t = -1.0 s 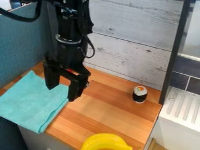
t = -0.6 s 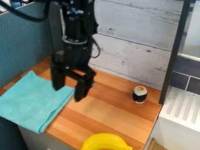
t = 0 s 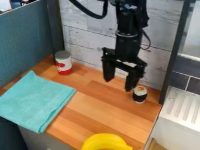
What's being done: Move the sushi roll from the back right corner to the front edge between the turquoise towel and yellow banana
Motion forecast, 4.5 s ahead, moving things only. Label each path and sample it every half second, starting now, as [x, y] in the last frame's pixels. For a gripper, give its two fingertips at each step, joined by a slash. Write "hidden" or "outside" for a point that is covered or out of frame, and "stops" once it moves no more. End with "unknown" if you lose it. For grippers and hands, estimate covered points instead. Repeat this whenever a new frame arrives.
sushi roll: [140, 95] [140, 95] [140, 95] [140, 94] [138, 95] [118, 103] [90, 113] [68, 122] [67, 128] [63, 127]
black robot gripper: [107, 81]/[128, 91] [118, 88]/[137, 98] [122, 93]/[141, 102] [127, 94]/[142, 101] [129, 96]/[139, 102] [109, 104]/[119, 110] [81, 114]/[91, 120] [58, 123]/[69, 130] [57, 130]/[68, 136] [49, 125]/[69, 132]

